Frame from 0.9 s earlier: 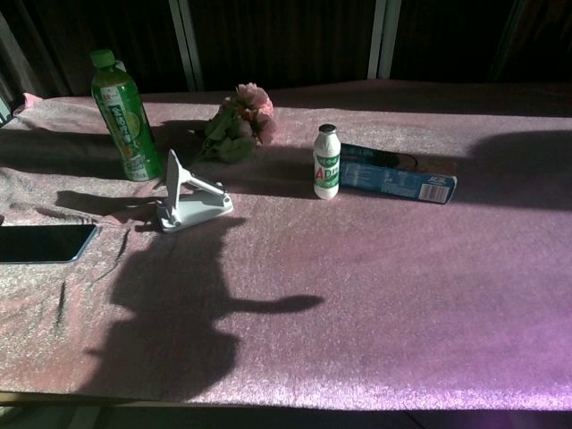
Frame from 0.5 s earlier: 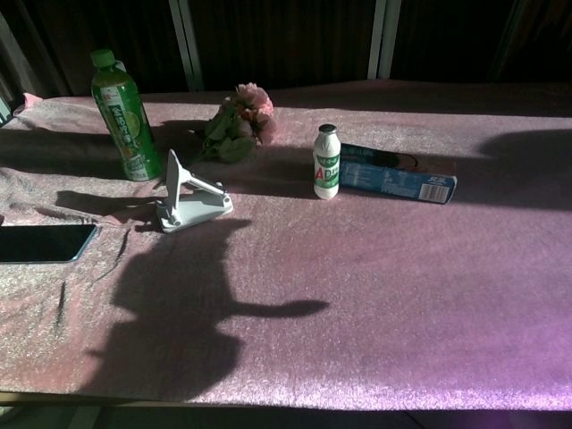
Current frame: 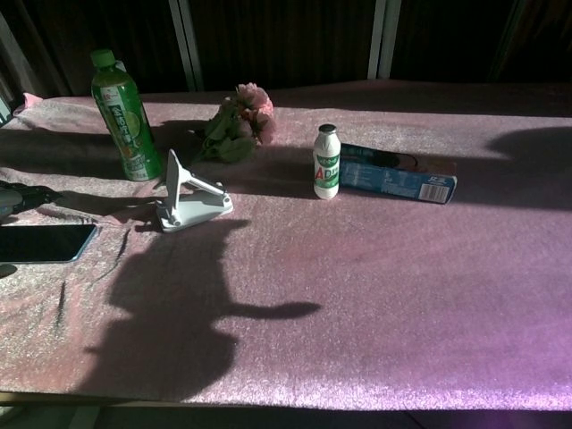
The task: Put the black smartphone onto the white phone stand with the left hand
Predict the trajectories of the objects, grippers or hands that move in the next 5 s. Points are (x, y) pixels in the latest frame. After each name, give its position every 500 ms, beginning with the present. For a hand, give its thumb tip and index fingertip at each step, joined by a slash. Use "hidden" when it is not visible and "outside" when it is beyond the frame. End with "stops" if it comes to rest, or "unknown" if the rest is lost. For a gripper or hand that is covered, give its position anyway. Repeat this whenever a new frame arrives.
black smartphone: (34, 244) (34, 244) (35, 242) (29, 240) (13, 230) (7, 197) (27, 148) (95, 126) (137, 128) (152, 152) (156, 161)
left robot hand: (14, 269)/(61, 196) (51, 263)/(96, 203) (55, 261)/(93, 212) (51, 259)/(86, 216) (34, 246)/(65, 201) (18, 198)/(37, 152) (18, 118)/(27, 80) (86, 100)/(85, 59) (133, 106)/(119, 61) (148, 129)/(138, 86) (155, 140)/(143, 98)

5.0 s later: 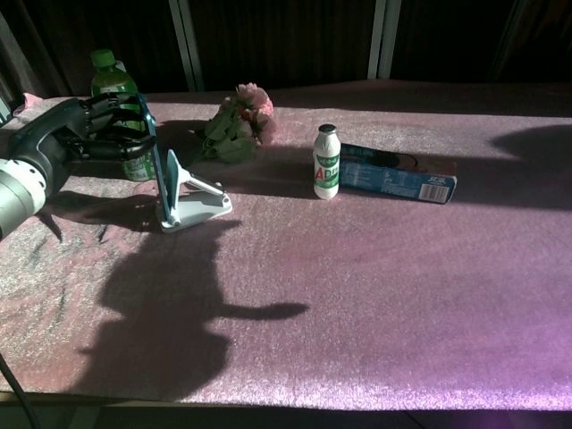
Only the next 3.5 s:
black smartphone: (156, 161) (160, 163) (163, 164) (166, 164) (170, 163) stops
left robot hand: (155, 140)/(143, 98) (158, 143)/(148, 100) (162, 146)/(152, 101) (165, 147)/(155, 101) (168, 151)/(155, 99) (170, 153)/(155, 97) outside outside

